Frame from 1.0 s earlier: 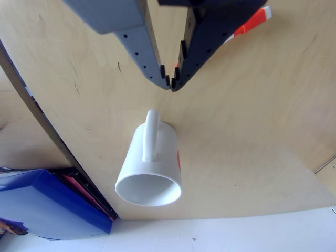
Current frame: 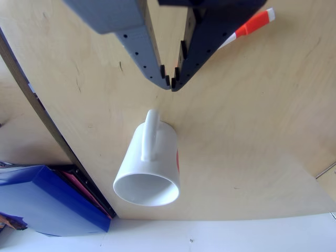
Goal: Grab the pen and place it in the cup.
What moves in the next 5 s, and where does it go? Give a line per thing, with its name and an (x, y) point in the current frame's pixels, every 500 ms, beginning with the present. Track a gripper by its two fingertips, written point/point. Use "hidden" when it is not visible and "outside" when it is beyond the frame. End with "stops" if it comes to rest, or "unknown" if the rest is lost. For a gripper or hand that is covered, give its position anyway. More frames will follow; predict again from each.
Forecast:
white pen with red cap: (226, 40) (215, 35) (205, 31) (192, 64) (168, 77) (164, 92) (161, 92) (157, 91) (158, 95) (164, 96) (167, 97)
grey and black gripper: (169, 89)/(174, 90) (161, 90)/(174, 90) (152, 91)/(174, 90) (108, 90)/(174, 90) (107, 90)/(174, 90) (107, 90)/(174, 90) (123, 91)/(174, 90) (139, 92)/(174, 90) (152, 91)/(174, 90) (157, 91)/(174, 90) (159, 91)/(174, 90)

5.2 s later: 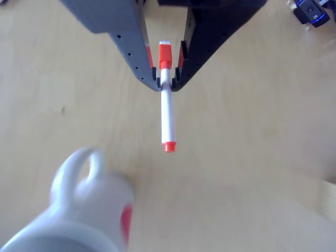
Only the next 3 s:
white pen with red cap: (167, 97) (167, 97) (167, 97) (167, 97) (168, 88) (170, 67) (172, 55)
grey and black gripper: (159, 91)/(174, 90) (159, 91)/(174, 90) (159, 91)/(174, 90) (159, 91)/(174, 90) (153, 91)/(174, 90) (140, 92)/(174, 90) (131, 92)/(174, 90)

